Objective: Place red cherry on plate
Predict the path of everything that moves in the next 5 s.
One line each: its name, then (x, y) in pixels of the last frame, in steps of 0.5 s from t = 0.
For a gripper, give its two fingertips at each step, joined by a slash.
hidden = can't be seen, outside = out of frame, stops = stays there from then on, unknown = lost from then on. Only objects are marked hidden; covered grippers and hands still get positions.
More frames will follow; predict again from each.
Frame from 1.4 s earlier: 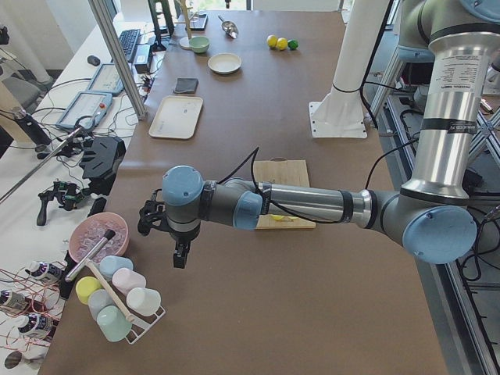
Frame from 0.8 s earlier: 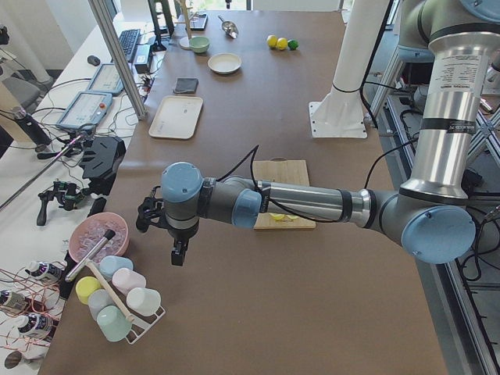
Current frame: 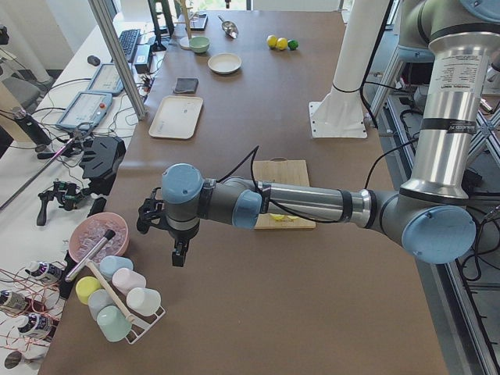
robot's left gripper: (181, 261)/(188, 233) (181, 260)/(188, 232) (182, 260)/(189, 231) (181, 258)/(188, 230) (181, 258)/(189, 229) (176, 256)/(185, 228) (169, 256)/(178, 228) (173, 262)/(183, 234) (175, 263)/(184, 235) (174, 262)/(183, 234) (172, 260)/(182, 232)
robot's right gripper: (228, 11)/(229, 5) (228, 11)/(229, 5) (227, 11)/(229, 5) (228, 12)/(229, 6) (228, 13)/(230, 7) (227, 15)/(229, 9) (224, 31)/(226, 24) (225, 51)/(226, 45) (228, 61)/(229, 55) (228, 61)/(229, 59) (226, 60)/(227, 59)

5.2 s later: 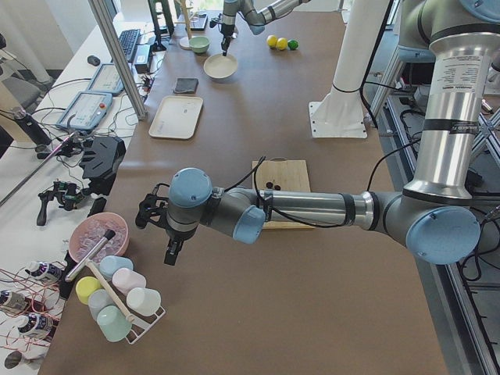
cream round plate: (220, 66) (219, 82) (220, 99) (231, 111) (235, 114) stops
robot's left gripper: (171, 259)/(182, 231) (171, 258)/(181, 230) (170, 258)/(181, 230) (170, 258)/(181, 231) (171, 258)/(181, 231) (171, 258)/(181, 231) (170, 246)/(180, 219) (192, 209)/(198, 185) (228, 188)/(235, 168) (250, 181)/(259, 164) (263, 182)/(273, 169)
robot's right gripper: (224, 58)/(224, 58) (216, 64)/(216, 64) (221, 91)/(221, 91) (232, 103)/(232, 103) (236, 105)/(236, 104) (237, 106)/(238, 104) (233, 94)/(236, 90) (222, 78)/(227, 74) (214, 56)/(219, 53) (214, 47)/(218, 44) (214, 46)/(218, 43)

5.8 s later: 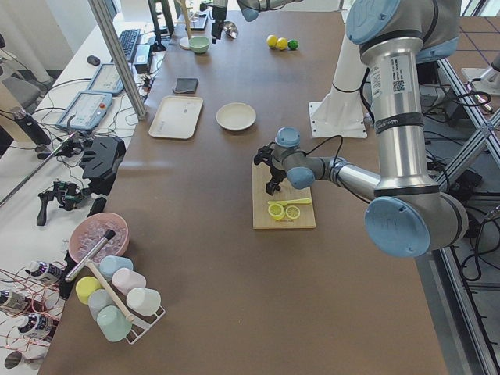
dark red cherry pair: (273, 186) (273, 186) (273, 186) (273, 185) (270, 182) (251, 168) (246, 140) (242, 112) (239, 112) (237, 117) (237, 118)
robot's left gripper: (270, 194)/(279, 182) (271, 195)/(280, 184) (272, 195)/(280, 185) (277, 190)/(278, 188) (275, 186)/(276, 184) (255, 171)/(256, 169) (237, 130)/(237, 128) (245, 110)/(245, 108) (241, 117)/(241, 116) (239, 120)/(241, 114) (217, 126)/(220, 111)

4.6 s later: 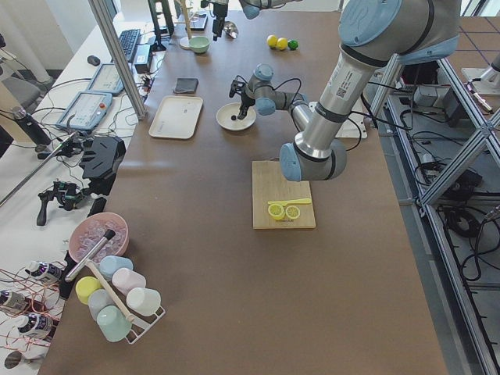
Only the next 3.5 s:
robot's left gripper: (238, 119)/(240, 112) (214, 127)/(217, 113) (184, 142)/(189, 126) (168, 177)/(176, 161) (162, 232)/(173, 207) (175, 258)/(183, 230) (180, 264)/(186, 235) (182, 266)/(188, 237)
robot's right gripper: (214, 43)/(219, 39) (216, 42)/(220, 37) (224, 26)/(224, 18) (236, 12)/(235, 6) stops

